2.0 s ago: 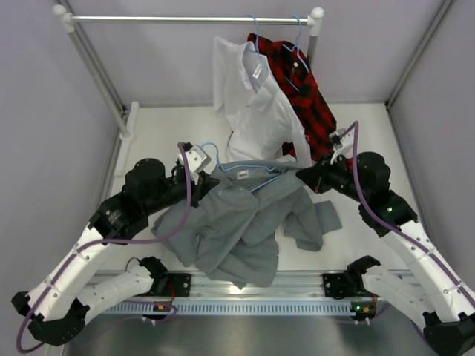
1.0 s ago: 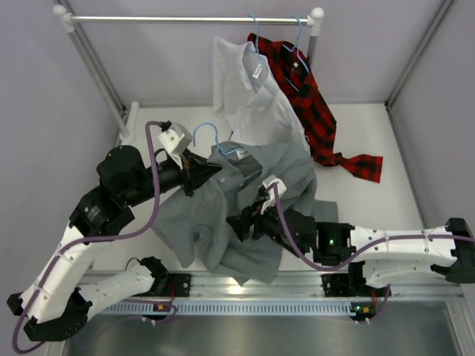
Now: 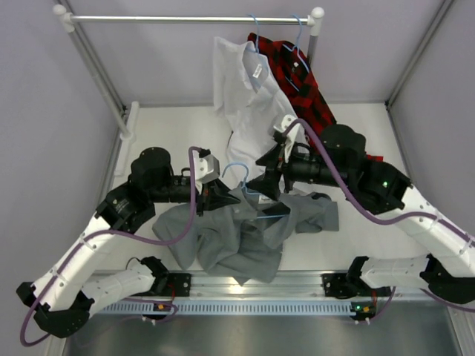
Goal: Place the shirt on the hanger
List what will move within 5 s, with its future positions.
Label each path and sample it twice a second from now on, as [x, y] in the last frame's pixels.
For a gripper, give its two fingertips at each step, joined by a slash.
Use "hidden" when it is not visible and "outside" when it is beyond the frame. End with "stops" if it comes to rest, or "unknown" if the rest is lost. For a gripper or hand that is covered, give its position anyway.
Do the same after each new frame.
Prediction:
grey shirt: [241, 230] [241, 234] [243, 231] [251, 220] [259, 218] [265, 214] [262, 211] [258, 214] [246, 193] [224, 178] [223, 172]
light blue hanger: [250, 202] [254, 210] [259, 208] [284, 198] [293, 197] [296, 193] [284, 185] [262, 176] [226, 127] [201, 100] [199, 85]
robot's left gripper: [240, 199]/[240, 200] [245, 205]/[245, 206] [241, 188]/[243, 217] [161, 166]/[189, 177] [207, 182]/[228, 194] [227, 179]/[227, 179] [198, 172]/[198, 172] [165, 169]/[193, 166] [127, 177]/[157, 180] [124, 200]/[153, 199] [131, 195]/[161, 194]
robot's right gripper: [247, 184]/[255, 164] [244, 193]/[245, 178] [242, 187]/[242, 187] [282, 172]/[282, 172] [299, 170]/[299, 170] [296, 169]/[296, 169] [294, 170]/[294, 170] [269, 163]/[269, 163] [216, 94]/[217, 94] [193, 70]/[193, 70] [191, 54]/[191, 54]

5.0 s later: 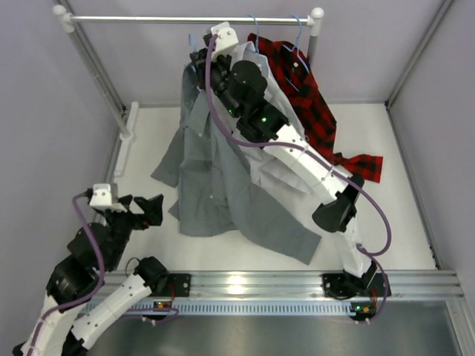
grey shirt: [223, 172] [223, 157] [223, 151] [226, 147] [226, 148] [226, 150] stops
light blue hanger: [199, 85] [214, 62] [214, 54] [222, 48] [220, 50] [217, 58] stops
robot's left gripper: [131, 195]/[161, 194] [145, 192]/[173, 194] [149, 193]/[177, 196] [151, 193]/[179, 197] [152, 193]/[180, 198] [152, 193]/[180, 198] [152, 194]/[179, 198] [149, 193]/[177, 197] [144, 193]/[172, 194] [130, 193]/[159, 187] [125, 193]/[153, 183]
robot's right gripper: [191, 54]/[191, 54] [210, 30]/[210, 30] [209, 23]/[209, 23] [218, 17]/[219, 17] [214, 21]/[214, 21] [210, 30]/[210, 30] [206, 33]/[207, 33] [209, 34]/[210, 33] [203, 44]/[228, 28] [222, 37]/[251, 18] [331, 126]/[368, 121]

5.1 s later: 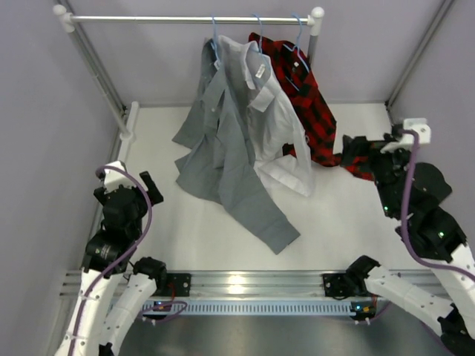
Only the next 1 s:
robot's right gripper: [343, 134]/[381, 132] [356, 181]/[390, 184] [357, 184]/[391, 188]

